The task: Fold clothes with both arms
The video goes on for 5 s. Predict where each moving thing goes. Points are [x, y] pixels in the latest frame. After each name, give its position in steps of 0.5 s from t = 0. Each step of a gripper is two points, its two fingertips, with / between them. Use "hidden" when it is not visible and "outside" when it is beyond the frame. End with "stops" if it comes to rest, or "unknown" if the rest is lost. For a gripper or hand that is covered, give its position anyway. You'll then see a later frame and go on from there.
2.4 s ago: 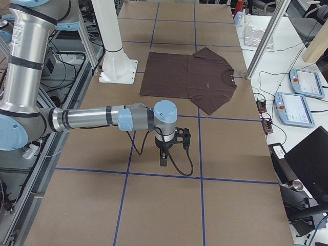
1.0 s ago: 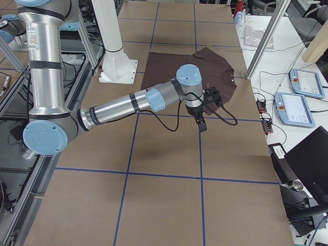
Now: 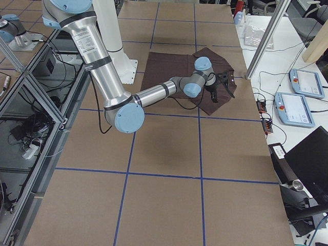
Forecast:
robot's right gripper: [215, 95]/[217, 104] [214, 105]/[215, 111] [212, 107]/[213, 114] [212, 107]/[212, 114] [212, 107]/[213, 114] [212, 108]/[212, 115] [211, 108]/[212, 114] [212, 110]/[212, 110] [212, 99]/[212, 99] [213, 84]/[213, 84] [213, 80]/[213, 80]

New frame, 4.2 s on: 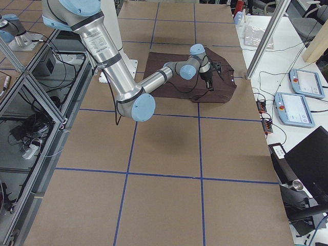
robot's left gripper: outside outside outside outside [204, 13]/[202, 16] [209, 35]/[209, 38] [208, 43]/[208, 46] [206, 46]/[206, 49] stops
robot's right gripper: [212, 91]/[212, 91] [213, 82]/[213, 82] [213, 78]/[213, 79] [219, 68]/[219, 76] [221, 78]/[224, 89] [216, 90]/[221, 103] stops

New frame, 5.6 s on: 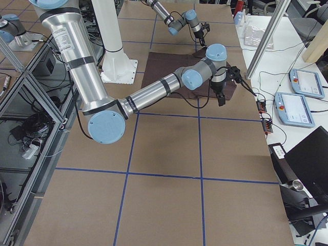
robot's left gripper: [205, 49]/[205, 49] [206, 52]/[206, 52] [206, 58]/[206, 58] [206, 57]/[206, 60] [200, 50]/[200, 55] [184, 51]/[184, 55] [163, 52]/[163, 56] [154, 52]/[154, 56] [151, 53]/[151, 56] stops
robot's right gripper: [216, 93]/[221, 105] [216, 92]/[221, 105] [216, 93]/[221, 105] [216, 91]/[220, 104] [205, 83]/[205, 95] [175, 75]/[172, 86] [157, 75]/[153, 86] [155, 76]/[151, 86] stops

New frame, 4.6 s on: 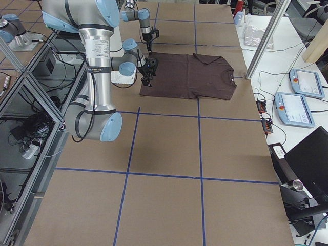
dark brown T-shirt: [188, 76] [188, 76] [188, 76] [188, 76] [188, 76] [188, 76] [185, 75] [182, 73] [181, 72] [187, 71] [189, 73]
robot's left gripper: [151, 54]/[150, 56] [150, 53]/[150, 53] [150, 53]/[150, 53] [150, 53]/[150, 53] [150, 53]/[150, 53] [149, 53]/[149, 54] [143, 38]/[142, 38] [146, 30]/[146, 30] [169, 30]/[169, 30] [189, 39]/[189, 39] [201, 47]/[201, 47]
robot's right gripper: [155, 76]/[151, 87] [153, 77]/[149, 87] [147, 87]/[144, 94] [144, 91]/[142, 97] [144, 93]/[142, 95] [144, 92]/[143, 92] [138, 77]/[138, 77] [143, 70]/[143, 71] [170, 70]/[170, 70] [193, 75]/[192, 75] [208, 88]/[208, 88]

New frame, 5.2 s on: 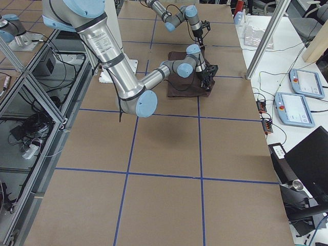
dark brown T-shirt: [190, 74] [190, 74] [191, 74] [191, 74] [191, 74] [191, 74] [191, 74] [191, 74] [196, 66] [201, 64] [204, 62]
robot's left gripper: [203, 50]/[203, 50] [204, 52]/[204, 52] [194, 44]/[194, 47] [178, 48]/[178, 52] [175, 52]/[175, 54] [174, 52]/[174, 54] [171, 54]/[171, 55] [172, 54]/[172, 54] [192, 44]/[192, 44] [216, 43]/[216, 44] [220, 41]/[219, 43]
robot's right gripper: [210, 92]/[209, 92] [210, 94]/[209, 96] [207, 84]/[205, 93] stops

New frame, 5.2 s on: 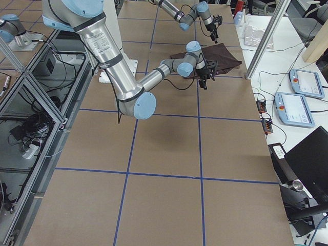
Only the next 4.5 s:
dark brown T-shirt: [206, 61] [206, 61] [206, 61] [206, 61] [206, 61] [206, 61] [205, 63] [200, 69] [192, 74] [190, 75]
robot's left gripper: [217, 39]/[216, 44] [214, 37]/[212, 43] [213, 37]/[212, 43] [213, 38]/[211, 43] [213, 38]/[211, 43] [212, 38]/[211, 43] [211, 39]/[210, 45] [210, 41]/[209, 46] stops
robot's right gripper: [209, 79]/[206, 89] [209, 73]/[206, 80] [205, 72]/[203, 77] [202, 75]/[201, 79] [201, 76]/[200, 79] [200, 78]/[200, 79] [199, 77]/[199, 77] [186, 83]/[186, 83] [174, 85]/[174, 85] [171, 83]/[170, 85]

